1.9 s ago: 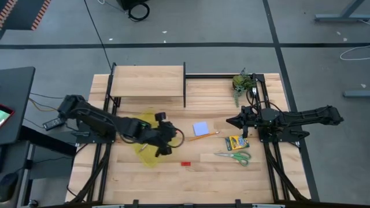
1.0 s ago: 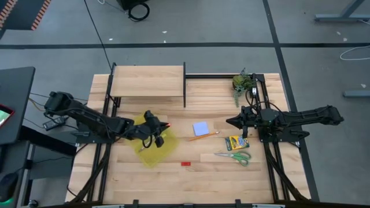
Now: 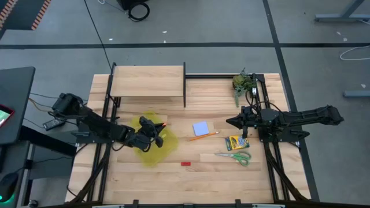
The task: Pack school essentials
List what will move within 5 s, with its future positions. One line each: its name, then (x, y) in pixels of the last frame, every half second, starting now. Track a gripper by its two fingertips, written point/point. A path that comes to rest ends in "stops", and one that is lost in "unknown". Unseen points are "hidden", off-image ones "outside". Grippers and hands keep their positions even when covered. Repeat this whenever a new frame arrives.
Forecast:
orange pencil with red eraser: (151, 133) (153, 136) (153, 136) (153, 136) (153, 137) (154, 138) (154, 139) (154, 140) stops
left gripper: (164, 123)/(165, 125) (166, 125)/(168, 127) (165, 125)/(167, 127) (165, 124)/(167, 127) (166, 125)/(167, 127) (166, 126)/(168, 128) (166, 127)/(168, 130) (166, 128)/(168, 131) (166, 128)/(168, 131) (166, 128)/(169, 131) (177, 130)/(178, 133)

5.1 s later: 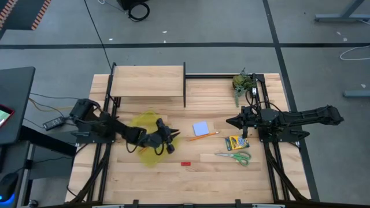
left gripper: (179, 130)/(180, 133) (195, 135)/(196, 138) (210, 133)/(211, 138) (216, 130)/(218, 135) (219, 132)/(220, 136) (220, 133)/(221, 135) (222, 134)/(223, 136) (224, 134)/(224, 136) (225, 132)/(225, 134) (223, 131)/(223, 133) (215, 130)/(215, 132)

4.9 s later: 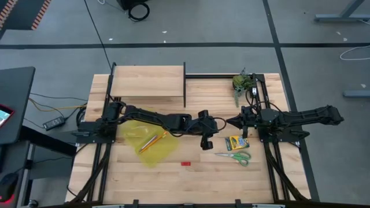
left gripper: (218, 130)/(218, 132) (205, 130)/(205, 132) (185, 126)/(185, 128) (171, 124)/(172, 127) (166, 127)/(167, 129) (167, 128)/(168, 130) (167, 128)/(168, 130) (166, 129)/(168, 132) stops

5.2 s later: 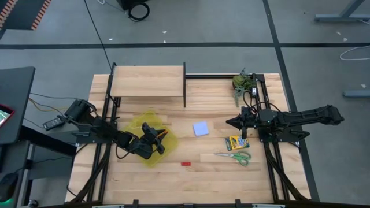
left gripper: (165, 129)/(168, 133) (165, 129)/(168, 133) (172, 130)/(174, 135) (179, 131)/(180, 136) (186, 133)/(188, 138) (199, 139)/(200, 145) (211, 146)/(212, 151) (223, 153)/(223, 158) (230, 152)/(230, 158) stops

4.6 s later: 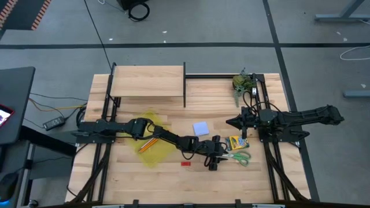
green-handled scissors: (236, 157) (236, 157) (236, 157) (236, 157) (235, 157) (239, 157) (240, 153) (238, 148) (231, 152) (217, 148) (197, 138)
left gripper: (229, 153)/(228, 159) (229, 153)/(228, 158) (229, 153)/(228, 157) (229, 153)/(228, 157) (228, 154)/(228, 157) (231, 153)/(231, 157) (232, 150)/(232, 154) (231, 145)/(231, 150) (225, 149)/(224, 154) (210, 146)/(210, 150) (189, 137)/(190, 141)

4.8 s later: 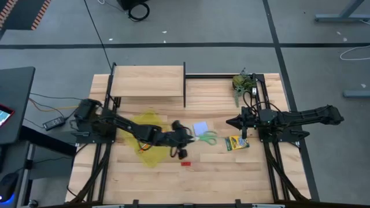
green-handled scissors: (202, 138) (189, 137) (176, 136) (167, 138) (158, 140) (159, 141) (160, 145) stops
left gripper: (194, 137)/(195, 141) (181, 138)/(182, 142) (168, 139)/(169, 143) (158, 142)/(160, 145) (149, 144)/(151, 147) (151, 144)/(153, 147) (152, 145)/(156, 150) (164, 139)/(168, 144) (184, 138)/(189, 147) (205, 137)/(210, 150) (221, 136)/(226, 151)

